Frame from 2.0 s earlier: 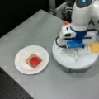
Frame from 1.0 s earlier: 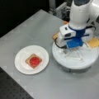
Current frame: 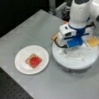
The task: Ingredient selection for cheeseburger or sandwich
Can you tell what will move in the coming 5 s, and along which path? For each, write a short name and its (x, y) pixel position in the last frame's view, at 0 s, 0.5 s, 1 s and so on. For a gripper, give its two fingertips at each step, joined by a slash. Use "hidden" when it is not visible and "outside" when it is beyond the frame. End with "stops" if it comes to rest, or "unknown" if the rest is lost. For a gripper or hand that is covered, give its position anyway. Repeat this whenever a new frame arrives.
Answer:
gripper: (67, 47)/(80, 45) (67, 47)/(80, 44) (68, 45)/(81, 42) (68, 43)/(81, 41) (64, 40)/(78, 41) (59, 34)/(73, 37) (55, 30)/(67, 32) (53, 28)/(61, 28) (54, 30)/(61, 28) (53, 30)/(58, 27) (54, 33)/(59, 28)

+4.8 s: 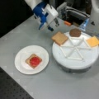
plain bread slice: (60, 38) (60, 38) (60, 38) (60, 38) (60, 38) (60, 38) (60, 38) (60, 38) (60, 37) (57, 34) (52, 30)
gripper: (53, 31)/(58, 27) (54, 36)/(58, 31) (53, 36)/(56, 30) (55, 37)/(57, 30) (56, 38)/(59, 31) (56, 38)/(59, 31) (57, 38)/(59, 31) (57, 37)/(58, 33) (57, 35)/(57, 34) (55, 32)/(55, 31) (49, 27)/(49, 26)

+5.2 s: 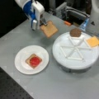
plain bread slice: (49, 29) (43, 35) (39, 41) (36, 47) (34, 52) (34, 55) (33, 57) (33, 58) (33, 58) (33, 57) (33, 57)
gripper: (46, 27)/(46, 26) (40, 32)/(40, 31) (31, 43)/(31, 42) (29, 47)/(30, 46) (31, 50)/(32, 49) (31, 52)/(32, 51) (31, 54)/(32, 53) (30, 55)/(31, 55) (30, 55)/(31, 55) (30, 55)/(31, 54) (30, 54)/(31, 54)

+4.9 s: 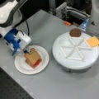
plain bread slice: (32, 57) (33, 57) (33, 57) (33, 57) (42, 62) (45, 64) (45, 64) stops
gripper: (30, 54)/(31, 54) (30, 55)/(31, 54) (30, 55)/(31, 54) (30, 54)/(31, 54) (30, 55)/(31, 54) (28, 56)/(32, 52) (27, 55)/(32, 51) (25, 53)/(30, 49) (23, 50)/(27, 46) (22, 46)/(27, 43) (23, 40)/(30, 39)

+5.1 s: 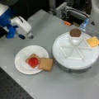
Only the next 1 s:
gripper: (25, 39)/(31, 39) (36, 33)/(45, 36) (48, 27)/(58, 30)

